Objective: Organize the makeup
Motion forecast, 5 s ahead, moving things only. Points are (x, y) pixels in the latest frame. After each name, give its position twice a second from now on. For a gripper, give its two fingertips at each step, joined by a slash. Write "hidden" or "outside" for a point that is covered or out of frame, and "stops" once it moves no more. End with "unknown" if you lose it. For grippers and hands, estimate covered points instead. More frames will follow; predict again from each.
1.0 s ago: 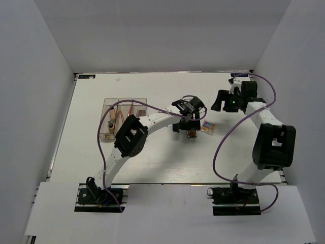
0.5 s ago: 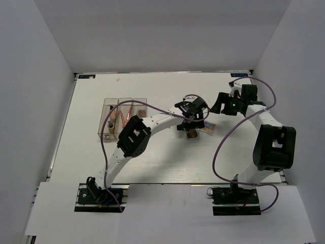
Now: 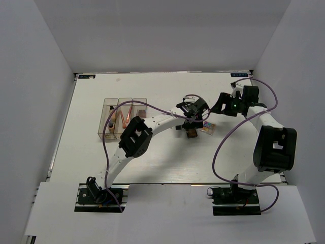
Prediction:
brown eyeshadow palette: (191, 132) (185, 132) (175, 132) (157, 123) (142, 118) (139, 124) stops
multicolour eyeshadow palette: (208, 128) (208, 128) (208, 128) (208, 128) (208, 128) (208, 128) (208, 128) (208, 128) (208, 128) (205, 128) (179, 116)
robot's left gripper: (181, 128)/(196, 127) (176, 129)/(189, 129) (174, 130)/(184, 131) (154, 115)/(165, 114) (132, 118)/(142, 116) (131, 120)/(141, 118) (130, 115)/(143, 113) (131, 117)/(145, 113) (130, 126)/(145, 121) (130, 127)/(145, 121) (132, 118)/(146, 113)
robot's right gripper: (211, 110)/(221, 112) (211, 111)/(221, 113) (211, 111)/(221, 113) (211, 112)/(220, 114) (210, 112)/(219, 114) (209, 114)/(219, 116) (208, 114)/(217, 112) (205, 123)/(214, 115) (205, 132)/(211, 123) (205, 135)/(211, 125) (179, 122)/(183, 113)

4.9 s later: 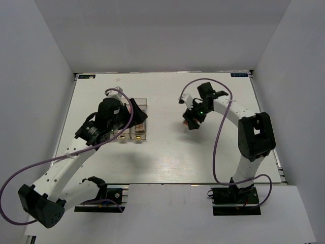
multicolour eyeshadow palette: (190, 121) (156, 106) hidden hidden hidden (140, 120) stops
robot's left gripper: (132, 120)/(146, 115) (130, 115)/(143, 111) (126, 115)/(140, 111) (126, 116)/(140, 112) (126, 115)/(140, 111) (130, 118)/(143, 114) (128, 121)/(141, 116) (122, 125)/(135, 118) (121, 126)/(135, 119) (122, 126)/(135, 119) (130, 128)/(143, 122)
robot's right gripper: (189, 128)/(194, 119) (147, 117)/(150, 107) (137, 123)/(140, 113) (137, 125)/(141, 112) (141, 120)/(145, 108) (171, 107)/(178, 97) (158, 110)/(158, 110) (148, 117)/(148, 117) (145, 116)/(145, 116) (146, 115)/(146, 115) (166, 102)/(175, 91)

